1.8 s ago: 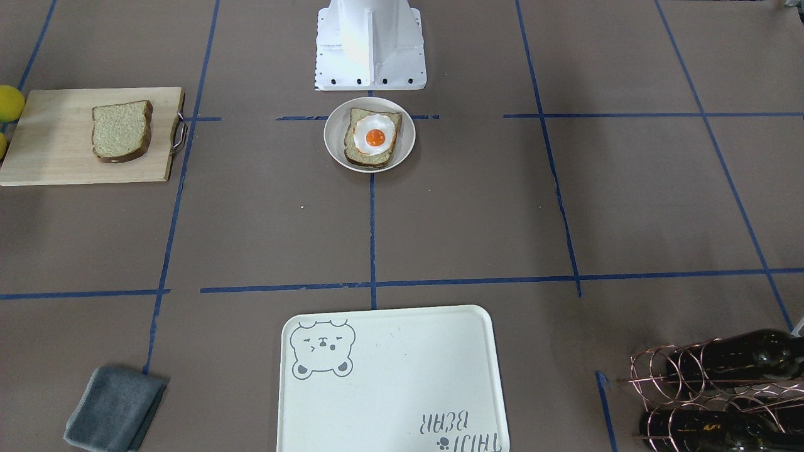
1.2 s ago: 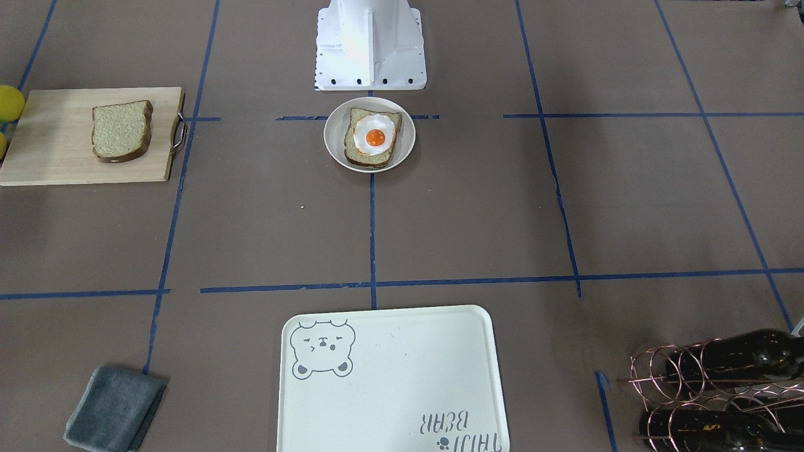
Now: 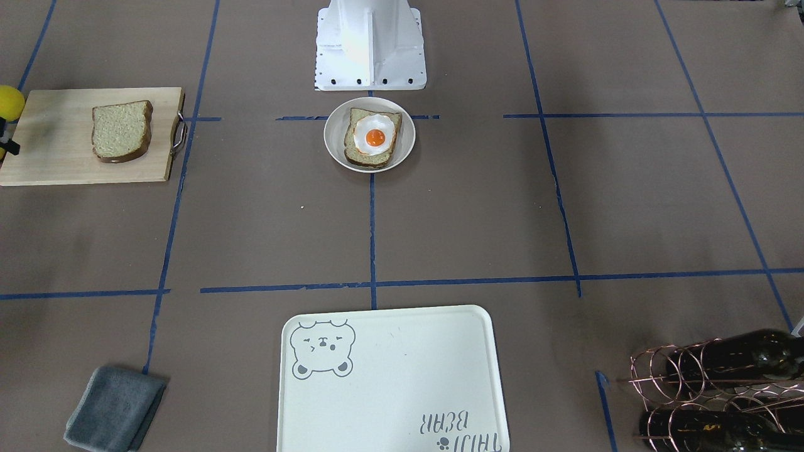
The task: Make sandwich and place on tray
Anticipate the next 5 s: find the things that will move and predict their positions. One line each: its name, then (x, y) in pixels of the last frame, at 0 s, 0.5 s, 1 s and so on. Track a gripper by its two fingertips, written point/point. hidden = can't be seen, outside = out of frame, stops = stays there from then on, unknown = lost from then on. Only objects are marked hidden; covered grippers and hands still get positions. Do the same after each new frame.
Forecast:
plain bread slice: (122, 131) (122, 131) (122, 131) (122, 131) (122, 131) (122, 131) (124, 129) (130, 125) (138, 122) (230, 125) (314, 128)
robot's right gripper: (15, 153)/outside (80, 137)/(42, 152) (103, 136)/(69, 149) (106, 140)/(83, 148) (101, 142)/(83, 148) (105, 141)/(88, 146) (100, 143)/(97, 144) (103, 139)/(100, 140) (126, 129)/(124, 130) (204, 134)/(203, 135) (298, 134)/(296, 135)

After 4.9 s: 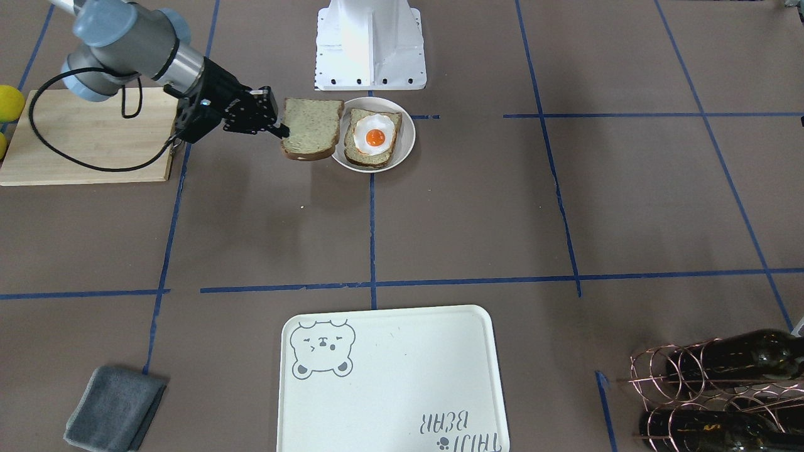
plain bread slice: (312, 128) (336, 127) (360, 125) (372, 124) stops
robot's left gripper: outside outside outside outside outside outside outside (778, 197)/(731, 170) (620, 175)/(582, 153) (509, 140)/(475, 124) (448, 142)/(420, 132)
robot's right gripper: (288, 135)/(287, 136) (342, 129)/(340, 130) (347, 130)/(345, 130) (349, 131)/(325, 139) (322, 149)/(285, 157) (236, 183)/(193, 193) (73, 192)/(22, 209) outside outside stops

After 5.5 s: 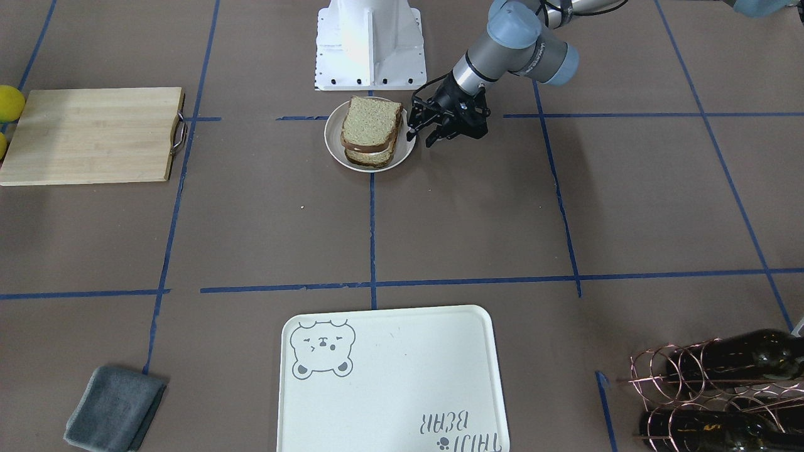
plain bread slice: (372, 124) (370, 126) (369, 128) (374, 140) (379, 162) (380, 235) (380, 309) (379, 354) (375, 361) (371, 368) (369, 370)
white round plate: (369, 134) (369, 135) (369, 137) (374, 150) (380, 172) (383, 245) (386, 318) (387, 362) (386, 367) (384, 372) (383, 374)
bread slice with egg: (372, 137) (371, 138) (370, 140) (376, 154) (382, 177) (385, 250) (388, 323) (388, 367) (385, 371) (382, 374) (381, 375)
robot's left gripper: (425, 143)/(407, 137) (419, 141)/(403, 136) (410, 138)/(408, 137) (408, 136)/(406, 136) (429, 171)/(428, 170) (444, 249)/(442, 249) (448, 328)/(446, 328) (448, 363)/(446, 364) (444, 361)/(426, 362) (474, 349)/(424, 347) (558, 283)/(506, 269)

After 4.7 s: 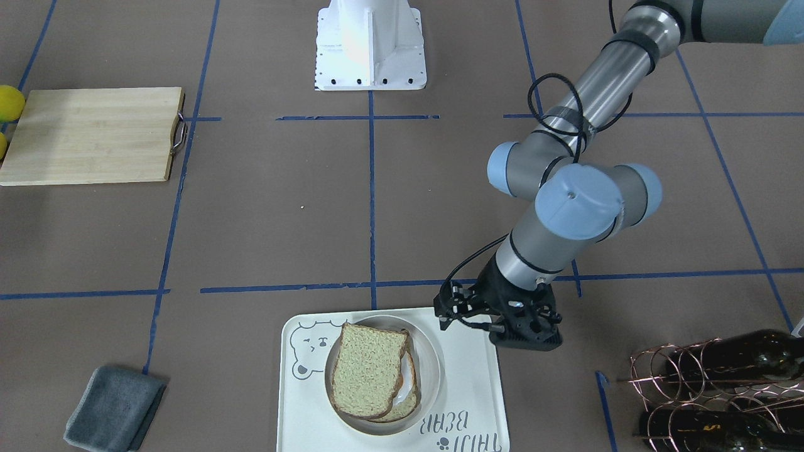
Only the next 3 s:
robot's left gripper: (493, 330)/(443, 324) (600, 254)/(548, 237) (767, 198)/(712, 179) outside outside outside outside

